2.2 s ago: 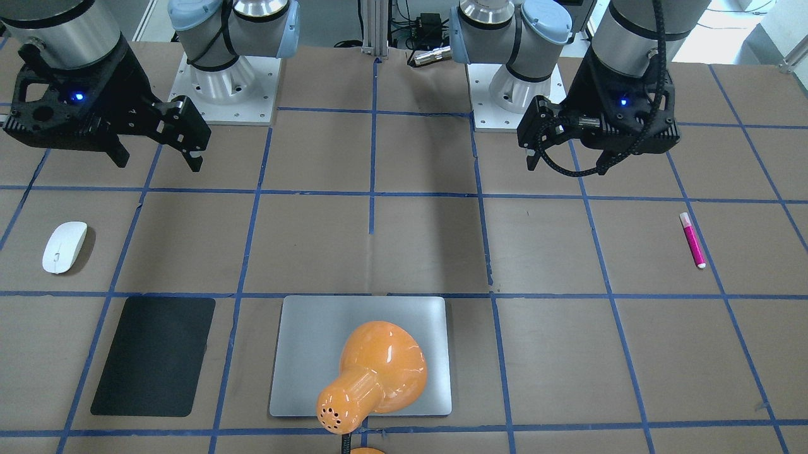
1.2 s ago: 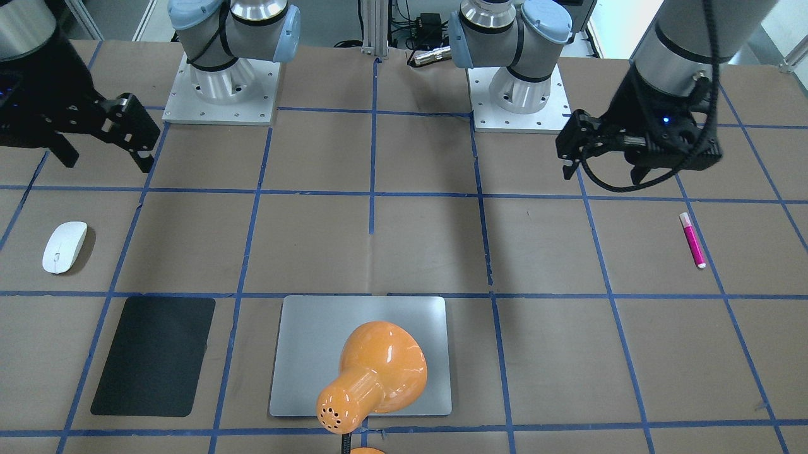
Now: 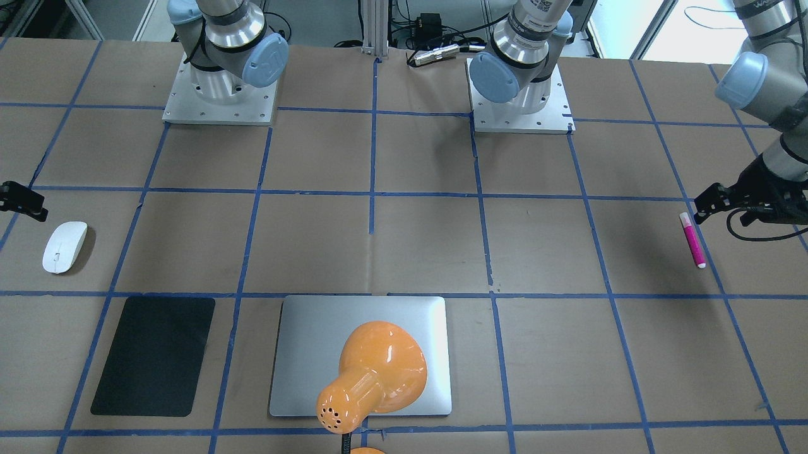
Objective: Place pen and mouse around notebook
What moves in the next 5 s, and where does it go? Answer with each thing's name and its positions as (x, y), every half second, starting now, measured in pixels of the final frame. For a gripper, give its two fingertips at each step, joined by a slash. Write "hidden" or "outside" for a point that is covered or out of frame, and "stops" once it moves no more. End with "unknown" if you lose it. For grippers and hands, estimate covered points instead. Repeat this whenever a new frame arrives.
white computer mouse: (64, 247) (64, 247) (60, 252) (55, 258) (50, 264) (94, 315) (129, 345) (151, 350) stops
pink pen with white cap: (692, 240) (692, 240) (694, 238) (697, 237) (700, 236) (684, 219) (651, 209) (604, 207) (513, 216) (417, 225) (377, 240)
robot's left gripper: (734, 225)/(693, 223) (724, 231)/(685, 232) (715, 238)/(679, 239) (705, 243)/(681, 244) (700, 240)/(693, 240) (699, 224)/(692, 225) (649, 208)/(643, 211) (577, 210)/(572, 215) (479, 213)/(475, 220) (419, 224)/(418, 231) (379, 238)/(379, 245)
robot's right gripper: (50, 223)/(0, 222) (76, 243)/(32, 243) (85, 248)/(43, 247) (80, 249)/(51, 249) (69, 262)/(38, 262) (109, 317)/(75, 319) (157, 349)/(124, 348) (176, 352)/(144, 350) (172, 354)/(141, 352) (174, 352)/(140, 350) (173, 343)/(122, 340)

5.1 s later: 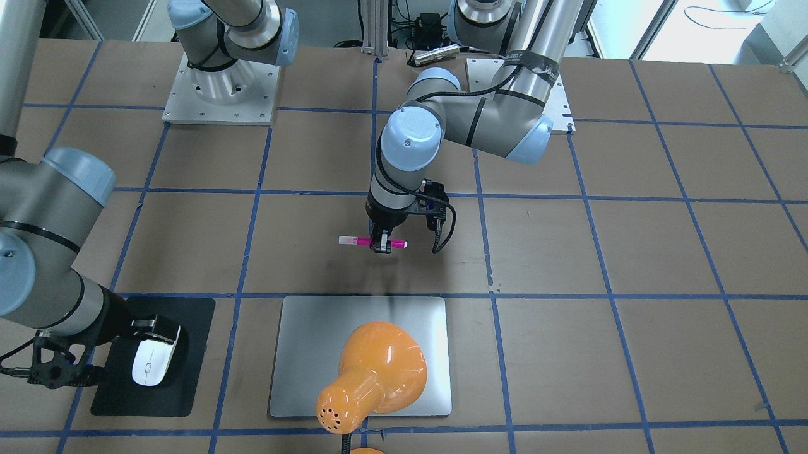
robot's left gripper: (377, 239)/(377, 246) (375, 242)/(374, 249) (377, 239)/(377, 247) (379, 221)/(374, 252) (451, 214)/(431, 249) (559, 171)/(518, 192) (584, 152)/(530, 157) (600, 145)/(540, 146) (609, 153)/(548, 154) stops
robot's right gripper: (173, 338)/(121, 336) (181, 276)/(119, 275) (218, 180)/(150, 179) (220, 158)/(154, 157) (212, 170)/(142, 169) stops

